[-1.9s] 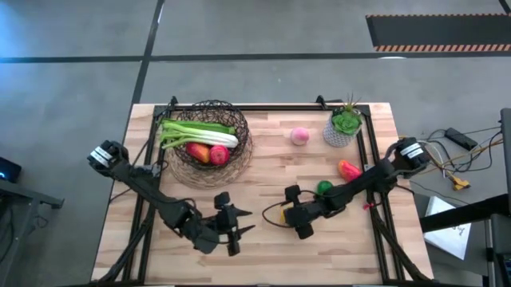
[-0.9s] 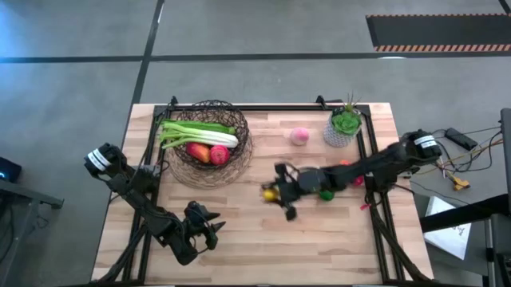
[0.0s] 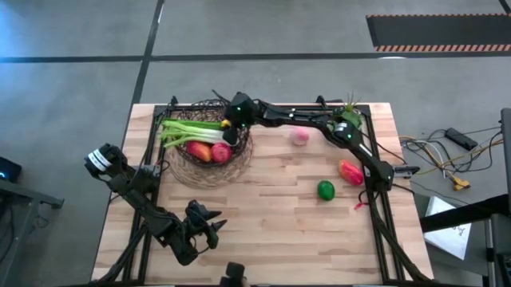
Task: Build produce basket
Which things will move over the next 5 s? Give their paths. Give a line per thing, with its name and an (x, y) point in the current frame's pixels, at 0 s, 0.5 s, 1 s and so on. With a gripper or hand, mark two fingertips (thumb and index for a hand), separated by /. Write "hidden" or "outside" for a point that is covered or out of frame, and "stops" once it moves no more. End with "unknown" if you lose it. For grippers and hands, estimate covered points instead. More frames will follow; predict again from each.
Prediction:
green lime: (326, 190) (326, 190) (326, 190) (326, 190) (326, 190) (326, 190) (326, 190) (312, 193) (268, 173) (224, 131) (209, 117)
robot's left gripper: (222, 213)/(227, 220) (222, 213)/(227, 220) (228, 215)/(232, 222) (238, 205)/(243, 213) (241, 201)/(246, 208) (241, 201)/(246, 209) (241, 202)/(246, 209) (241, 202)/(246, 209) (242, 203)/(247, 210) (231, 227)/(233, 237) (227, 226)/(229, 236)
robot's right gripper: (220, 126)/(223, 118) (219, 119)/(222, 108) (259, 152)/(259, 142) (309, 187)/(309, 179) (319, 187)/(320, 176) (322, 188)/(329, 173) (322, 197)/(330, 181) (322, 202)/(326, 188) (266, 180)/(267, 164) (219, 125)/(224, 110) (208, 122)/(213, 106)

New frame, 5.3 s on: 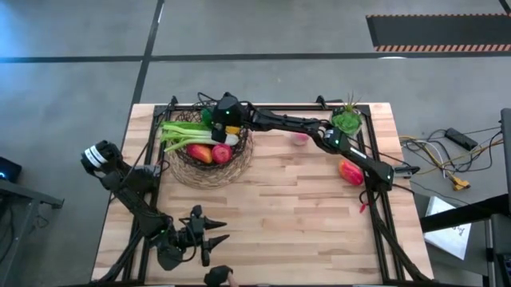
green lime: (208, 117) (208, 116) (213, 114) (215, 113) (217, 117) (220, 119) stops
human hand: (228, 285)/(229, 273) (231, 285)/(230, 274) (239, 285)/(233, 268) (239, 285)/(234, 265) (239, 285)/(233, 269) (242, 285)/(237, 275) (249, 285)/(244, 282) outside outside outside outside
robot's left gripper: (227, 225)/(229, 235) (227, 224)/(229, 234) (226, 222)/(229, 232) (226, 221)/(229, 230) (227, 218)/(230, 228) (209, 170)/(215, 177) (207, 156)/(213, 162) (231, 181)/(236, 189) (247, 195)/(253, 203) (251, 199)/(256, 207) (252, 199)/(257, 208)
robot's right gripper: (209, 123)/(215, 105) (207, 120)/(211, 101) (216, 118)/(219, 100) (216, 122)/(218, 104) (217, 121)/(219, 103) (219, 128)/(217, 109) (233, 126)/(230, 106) (272, 156)/(270, 135) (321, 174)/(331, 158) (338, 175)/(350, 161) (340, 179)/(350, 164)

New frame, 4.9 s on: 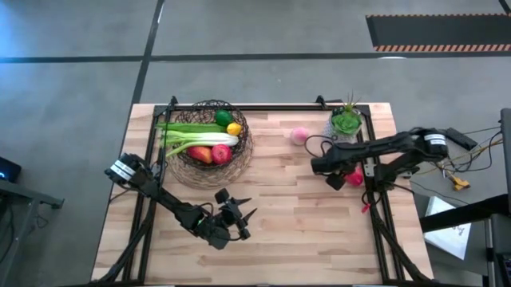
red-yellow mango: (350, 172) (344, 173) (310, 180) (287, 188) (285, 185) (285, 177) (285, 176) (283, 178) (270, 177) (257, 176) (226, 143)
robot's left gripper: (252, 199)/(257, 208) (252, 200)/(257, 209) (253, 200)/(258, 209) (263, 192)/(267, 201) (273, 187)/(278, 204) (275, 174)/(285, 190) (278, 170)/(291, 185) (282, 175)/(290, 187) (275, 179)/(283, 191) (258, 177)/(265, 189) (224, 136)/(233, 146)
robot's right gripper: (340, 177)/(351, 162) (337, 184)/(344, 170) (296, 183)/(298, 171) (286, 195)/(284, 180) (282, 189)/(281, 175) (281, 178)/(285, 165) (279, 180)/(282, 166) (278, 189)/(280, 172) (279, 193)/(281, 173) (289, 180)/(293, 161) (291, 187)/(295, 170)

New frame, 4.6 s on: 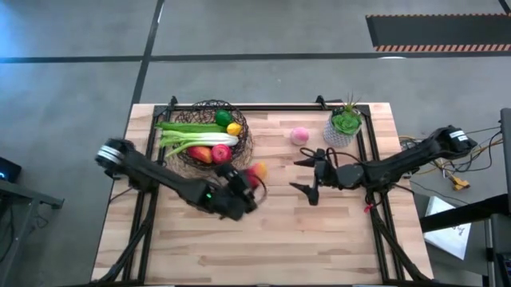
red-yellow mango: (255, 175) (219, 136) (207, 142) (204, 150) (201, 151) (199, 152) (198, 152) (198, 151) (200, 150) (199, 149) (192, 149)
robot's left gripper: (251, 170)/(259, 182) (214, 130)/(223, 140) (194, 138)/(201, 149) (195, 149)/(201, 161) (196, 151)/(204, 163) (199, 137)/(210, 151) (199, 138)/(211, 150) (203, 136)/(211, 143) (211, 133)/(220, 140) (206, 139)/(217, 146) (198, 139)/(208, 146)
robot's right gripper: (291, 181)/(294, 163) (291, 187)/(294, 170) (287, 189)/(291, 173) stops

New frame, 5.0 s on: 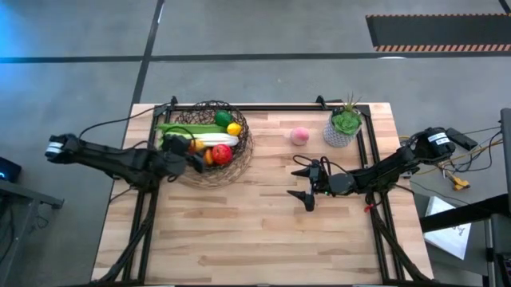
red-yellow mango: (192, 149) (196, 154) (201, 159) stops
pink onion: (299, 136) (299, 136) (299, 136) (299, 136) (299, 136) (299, 136) hidden hidden (285, 147) (283, 161) (281, 175)
robot's left gripper: (198, 139)/(208, 146) (196, 145)/(206, 153) (197, 140)/(208, 148) (214, 150)/(219, 156) (252, 178)/(255, 185) (277, 194)/(279, 200) (286, 199)/(288, 206) (285, 200)/(288, 207) (267, 196)/(270, 202) (262, 189)/(270, 202) (265, 185)/(269, 192)
robot's right gripper: (287, 190)/(290, 174) (287, 191)/(290, 174) (287, 191)/(290, 174) (287, 184)/(292, 169) (298, 173)/(308, 160) (298, 158)/(305, 141) (295, 140)/(298, 124) (295, 137)/(297, 123) (282, 150)/(283, 139) (282, 169)/(277, 158) (286, 182)/(278, 170)

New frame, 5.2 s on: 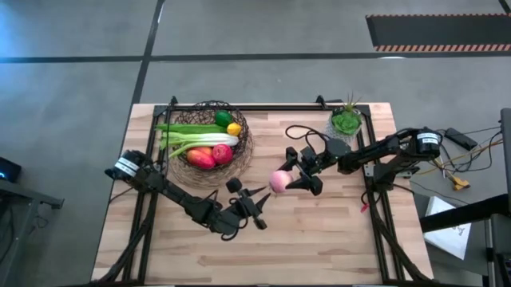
pink onion: (280, 181) (280, 180) (280, 180) (280, 180) (278, 184) (275, 189) (259, 189) (233, 147) (206, 116) stops
robot's left gripper: (267, 186)/(270, 191) (268, 187)/(271, 192) (267, 183)/(270, 187) (268, 182)/(271, 186) (271, 186)/(271, 186) (270, 191)/(270, 191) (265, 189)/(265, 189) (237, 137)/(237, 137) (204, 106)/(204, 106) stops
robot's right gripper: (286, 183)/(278, 171) (286, 183)/(277, 171) (286, 183)/(277, 171) (286, 183)/(277, 171) (286, 185)/(277, 171) (284, 187)/(275, 172) (280, 168)/(281, 155) (287, 179)/(290, 165) stops

